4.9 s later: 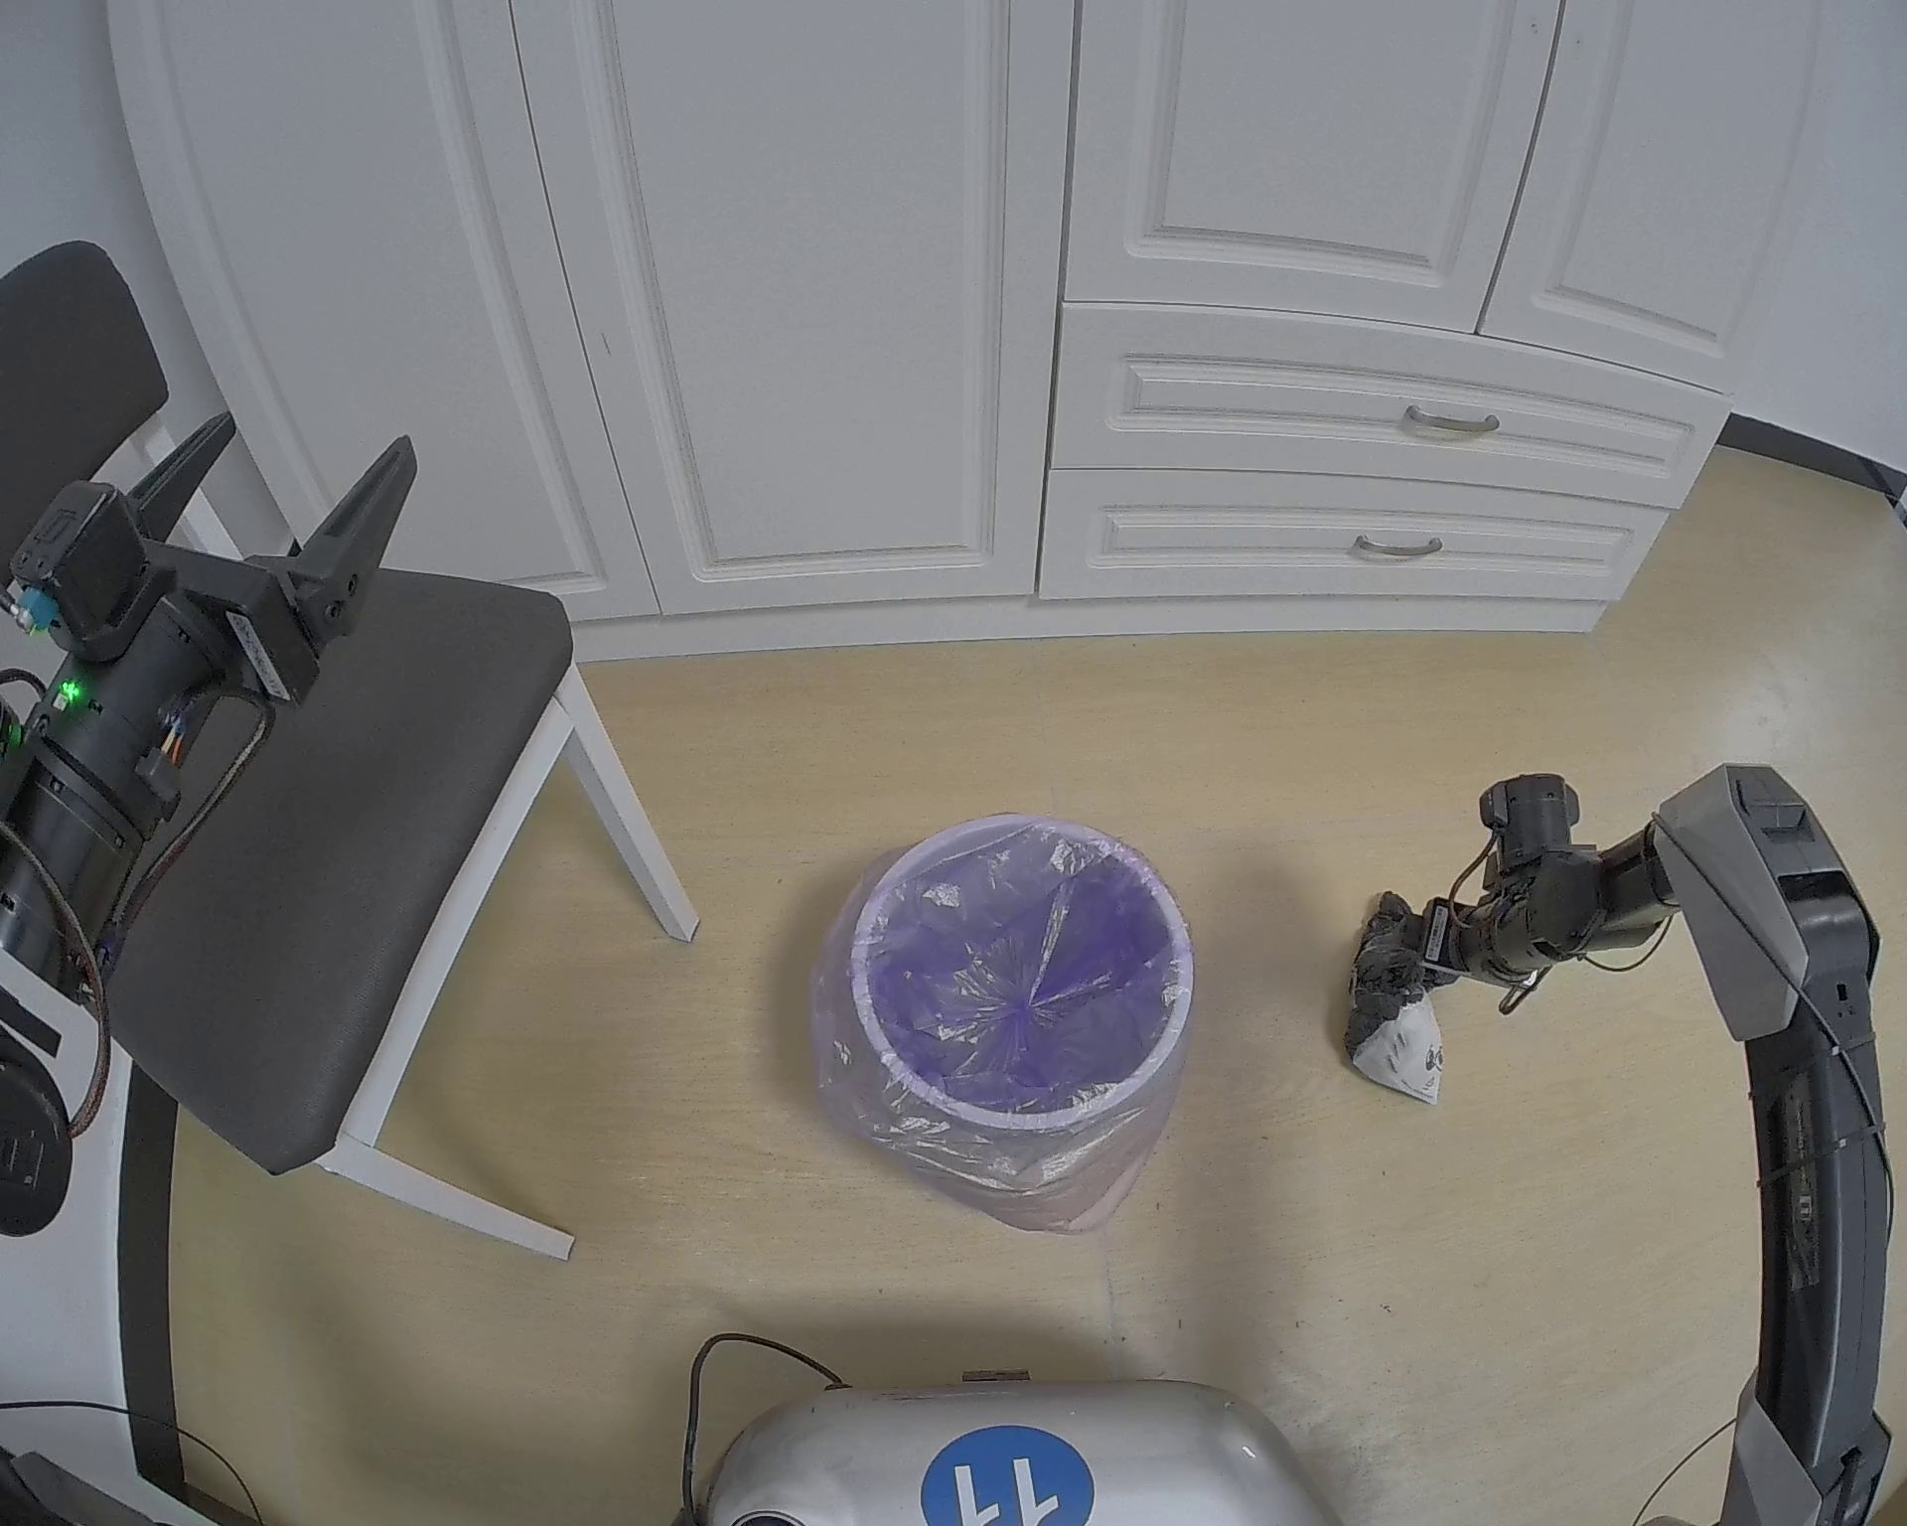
crumpled black and white trash: (1394, 1004) (1394, 1004) (1394, 1004) (1396, 1006) (1405, 1002) (1422, 989) (1440, 976) (1468, 956) (1501, 935) (1499, 944) (1475, 963)
robot's left gripper: (234, 441)/(405, 466) (238, 454)/(410, 485) (231, 455)/(402, 485) (234, 462)/(405, 495) (238, 464)/(409, 499) (261, 478)/(432, 527) (284, 505)/(454, 560) (320, 554)/(486, 613) (362, 635)/(522, 700) (373, 652)/(537, 703) (419, 685)/(588, 745)
robot's right gripper: (1400, 947)/(1493, 971) (1391, 1005)/(1480, 1030) (1380, 1018)/(1469, 1042) (1376, 1020)/(1463, 1046) (1368, 1026)/(1455, 1046) (1371, 1037)/(1452, 1054) (1413, 1036)/(1421, 1038) (1455, 999)/(1462, 1003) (1483, 959)/(1489, 965) (1461, 984)/(1467, 990) (1439, 1023)/(1446, 1029)

